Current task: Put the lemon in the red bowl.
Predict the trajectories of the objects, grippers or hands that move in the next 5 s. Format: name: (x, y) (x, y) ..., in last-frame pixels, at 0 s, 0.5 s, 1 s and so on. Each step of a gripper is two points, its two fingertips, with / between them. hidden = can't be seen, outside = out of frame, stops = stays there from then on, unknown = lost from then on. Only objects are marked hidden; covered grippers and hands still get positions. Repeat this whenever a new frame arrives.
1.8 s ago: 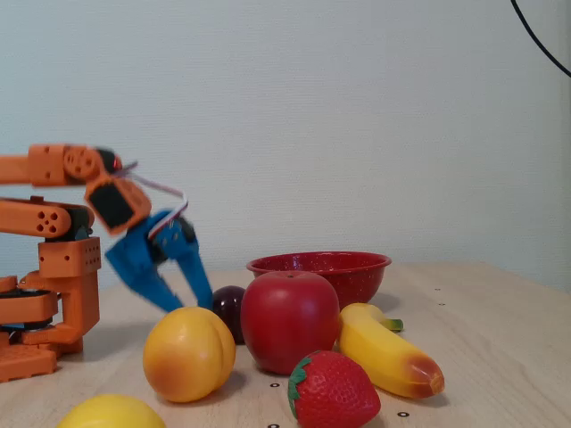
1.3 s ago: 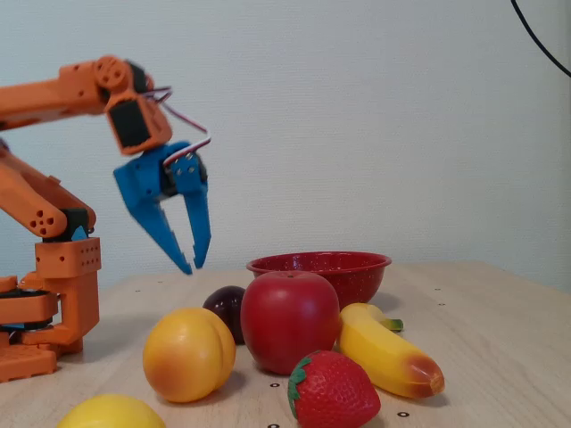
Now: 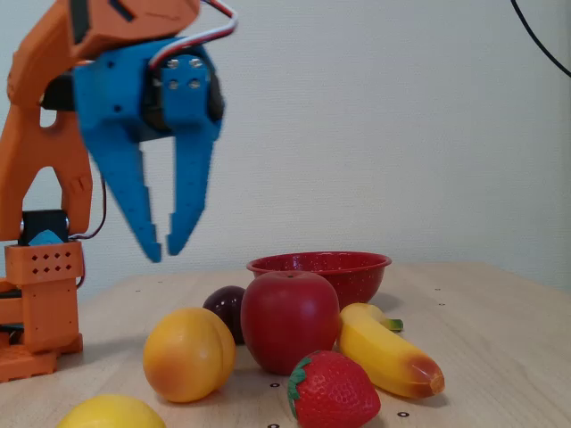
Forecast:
yellow lemon: (112, 426) (112, 426) (112, 426) (112, 426) (112, 426) (114, 426) (119, 426) (120, 426) (127, 426) (121, 426) (120, 426)
blue robot gripper: (157, 261)/(172, 255) (86, 314)/(192, 282) (15, 367)/(211, 309) (10, 418)/(252, 317) (14, 426)/(274, 333) (26, 426)/(290, 364) (44, 426)/(302, 396) (47, 426)/(305, 399) (49, 426)/(303, 398) (47, 426)/(290, 420) (48, 426)/(244, 426)

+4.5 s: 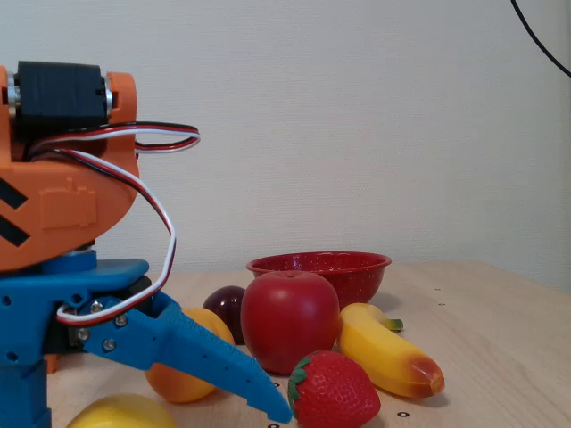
yellow lemon: (121, 426) (120, 426) (100, 426) (97, 353) (150, 172) (241, 136) (275, 158) (307, 219) (320, 274) (295, 280) (308, 280)
blue robot gripper: (47, 426)/(290, 420) (48, 426)/(244, 426) (34, 426)/(189, 426) (42, 366)/(181, 358) (112, 210)/(215, 183) (219, 172)/(290, 135) (261, 188)/(311, 152) (295, 242)/(333, 201) (303, 264)/(336, 221) (298, 228)/(313, 216) (276, 202)/(283, 195)

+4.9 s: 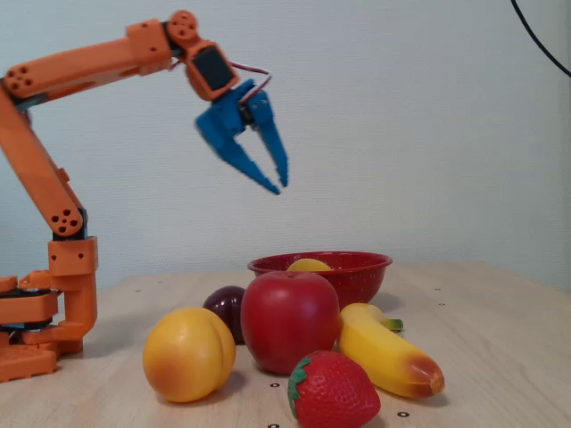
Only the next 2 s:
blue robot gripper: (278, 193)/(285, 186) (265, 237)/(270, 228) (252, 280)/(255, 270) (235, 308)/(239, 300) (231, 313)/(236, 305)

